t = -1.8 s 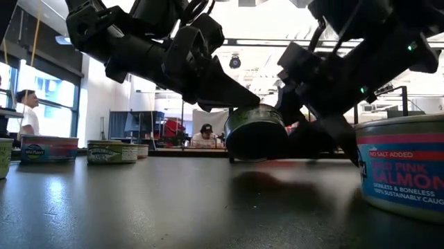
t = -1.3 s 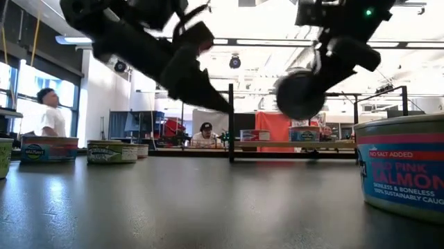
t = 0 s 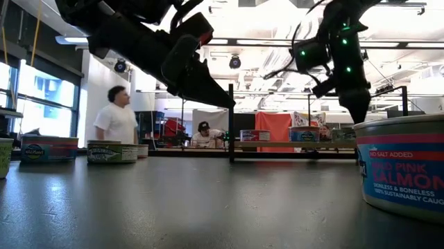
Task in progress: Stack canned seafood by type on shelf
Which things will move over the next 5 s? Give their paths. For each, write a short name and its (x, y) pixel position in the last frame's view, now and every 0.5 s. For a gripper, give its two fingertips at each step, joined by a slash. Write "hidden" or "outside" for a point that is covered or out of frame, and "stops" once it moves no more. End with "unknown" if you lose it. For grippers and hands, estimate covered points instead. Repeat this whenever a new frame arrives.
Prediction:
left gripper: (235, 104)/(232, 107) (236, 101)/(233, 105) (237, 100)/(234, 103) (237, 99)/(234, 103) (238, 99)/(234, 102) (239, 97)/(236, 100) (234, 84)/(231, 87) (222, 63)/(218, 66) (209, 58)/(206, 62) (140, 80)/(137, 82) (140, 88)/(137, 90)
right gripper: (358, 125)/(361, 124) (353, 128)/(356, 127) (348, 131)/(351, 129) (338, 129)/(341, 127) (304, 121)/(307, 120) (297, 119)/(301, 118) (296, 102)/(298, 100) (305, 86)/(303, 82) (309, 72)/(306, 67) (304, 78)/(301, 71) (297, 83)/(294, 74)

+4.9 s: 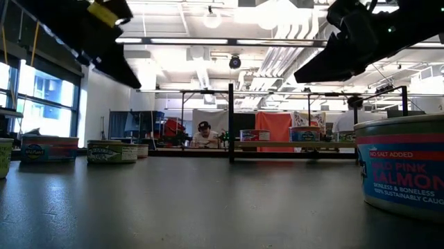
pink salmon can: (133, 151) (133, 151) (133, 151) (133, 151) (137, 151) (153, 153) (170, 154) (187, 154) (202, 146) (217, 138) (234, 130)
left gripper: (141, 86)/(137, 88) (139, 97)/(135, 100) (135, 93)/(146, 89) (133, 116)/(141, 114) (135, 136)/(141, 136) (150, 142)/(157, 139) (164, 149)/(172, 142) (180, 150)/(187, 142) (198, 134)/(201, 130) (217, 117)/(215, 118) (228, 108)/(224, 111)
right gripper: (297, 83)/(293, 75) (296, 83)/(294, 71) (300, 81)/(297, 68) (299, 81)/(296, 69) (298, 82)/(295, 70) (298, 82)/(295, 70) (298, 82)/(295, 69) (295, 87)/(292, 73) (280, 108)/(275, 91) (264, 130)/(258, 108) (257, 140)/(252, 117)

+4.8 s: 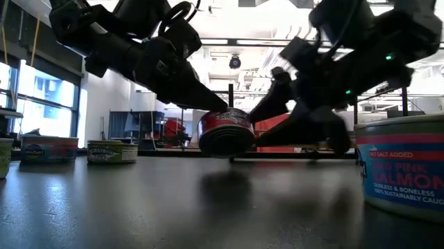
pink salmon can: (226, 133) (245, 126) (264, 118) (267, 122) (260, 133) stops
left gripper: (228, 107)/(223, 111) (229, 108)/(225, 111) (231, 109)/(227, 111) (232, 107)/(229, 110) (232, 105)/(229, 107) (232, 104)/(229, 107) (233, 100)/(230, 103) (236, 93)/(232, 97) (236, 93)/(232, 97) (222, 71)/(219, 76) (208, 49)/(205, 55)
right gripper: (255, 143)/(248, 119) (260, 135)/(257, 113) (266, 127)/(266, 107) (263, 130)/(265, 111) (257, 132)/(260, 116) (272, 95)/(270, 90) (305, 62)/(301, 53) (306, 89)/(303, 85) (307, 100)/(303, 96) (303, 89)/(299, 86) (299, 79)/(296, 76)

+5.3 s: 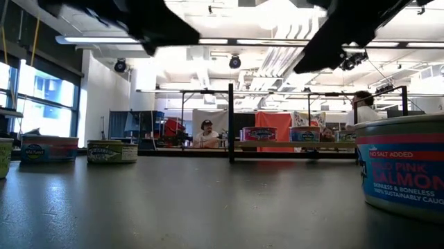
blue salmon can: (413, 168) (413, 168) (413, 168) (402, 167) (346, 161) (315, 158) (304, 156) (304, 154) (286, 140) (270, 141) (265, 141)
left gripper: (200, 36)/(196, 42) (180, 46)/(177, 51) (222, 96)/(218, 100) (259, 106)/(255, 110) (268, 92)/(264, 96) (274, 106)/(270, 109) (277, 135)/(274, 138) (277, 150)/(272, 153) (263, 155)/(258, 156) (244, 163)/(240, 164) (225, 160)/(221, 162)
right gripper: (297, 73)/(293, 70) (366, 77)/(363, 74) (385, 101)/(381, 99) (413, 113)/(407, 108) (346, 123)/(342, 120) (316, 131)/(305, 127) (316, 139)/(292, 128) (323, 146)/(298, 122) (299, 124)/(290, 103) (286, 116)/(285, 106) (293, 110)/(290, 105)

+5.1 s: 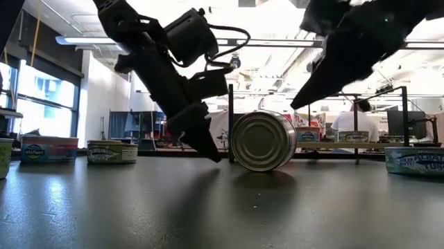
blue salmon can: (264, 140) (274, 141) (299, 123) (328, 93) (315, 125) (314, 133) stops
left gripper: (221, 160)/(217, 162) (241, 147)/(237, 149) (244, 139)/(240, 142) (243, 136)/(240, 140) (245, 135)/(242, 138) (244, 138)/(241, 141) (248, 134)/(244, 138) stops
right gripper: (294, 109)/(291, 105) (268, 125)/(272, 118) (286, 120)/(292, 111) (323, 101)/(327, 86) (316, 130)/(313, 113) (315, 127)/(313, 111) (314, 128)/(318, 123) (306, 111)/(309, 109) (302, 122)/(306, 120) (304, 116)/(307, 114) (308, 111)/(311, 110)

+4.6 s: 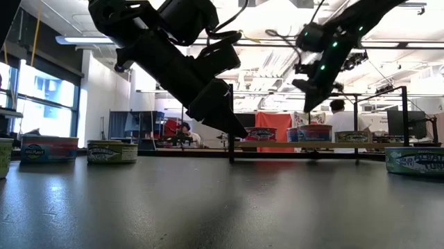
green tuna can: (112, 154) (112, 154) (112, 154) (112, 154) (112, 154) (124, 154) (144, 155) (156, 155) (201, 157) (233, 158) (235, 158)
left gripper: (248, 133)/(245, 137) (245, 132)/(242, 136) (242, 131)/(238, 134) (213, 133)/(211, 135) (146, 141)/(149, 139) (129, 144)/(134, 140) (170, 127)/(174, 123) (166, 134)/(171, 130) (188, 119)/(193, 116) (218, 131)/(224, 124) (220, 139)/(228, 132)
right gripper: (305, 113)/(308, 111) (309, 111)/(312, 109) (313, 108)/(316, 107) (307, 104)/(309, 102) (287, 96)/(286, 91) (281, 90)/(279, 84) (283, 89)/(281, 79) (283, 89)/(281, 76) stops

